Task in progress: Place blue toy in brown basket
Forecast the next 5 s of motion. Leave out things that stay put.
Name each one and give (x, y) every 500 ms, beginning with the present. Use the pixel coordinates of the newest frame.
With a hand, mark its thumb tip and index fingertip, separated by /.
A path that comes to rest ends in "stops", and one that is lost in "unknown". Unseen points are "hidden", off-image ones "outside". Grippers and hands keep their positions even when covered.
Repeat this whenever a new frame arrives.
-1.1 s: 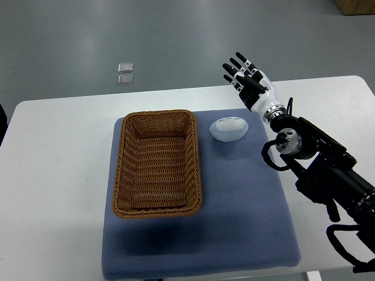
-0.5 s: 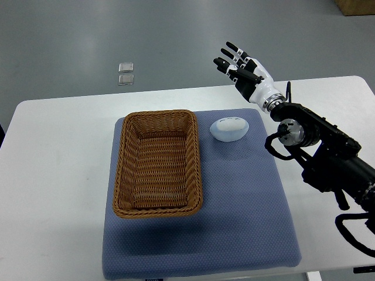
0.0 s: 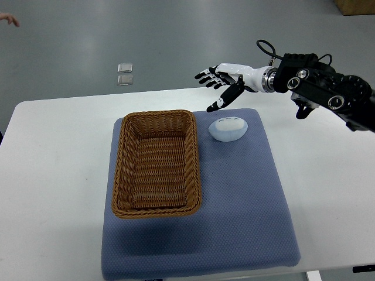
light blue plush toy: (229, 129) (229, 129) (223, 116) (218, 102) (181, 117) (171, 135) (170, 146) (163, 155) (155, 161) (148, 163) (148, 163)
five-fingered robot hand: (209, 110)/(196, 77) (221, 139)/(203, 113) (217, 126)/(201, 102) (213, 113)/(200, 91) (176, 126)/(164, 105) (166, 144)/(155, 123) (166, 156)/(155, 134) (160, 166)/(147, 143) (156, 167)/(142, 141) (142, 143)/(128, 111) (126, 115)/(113, 79)

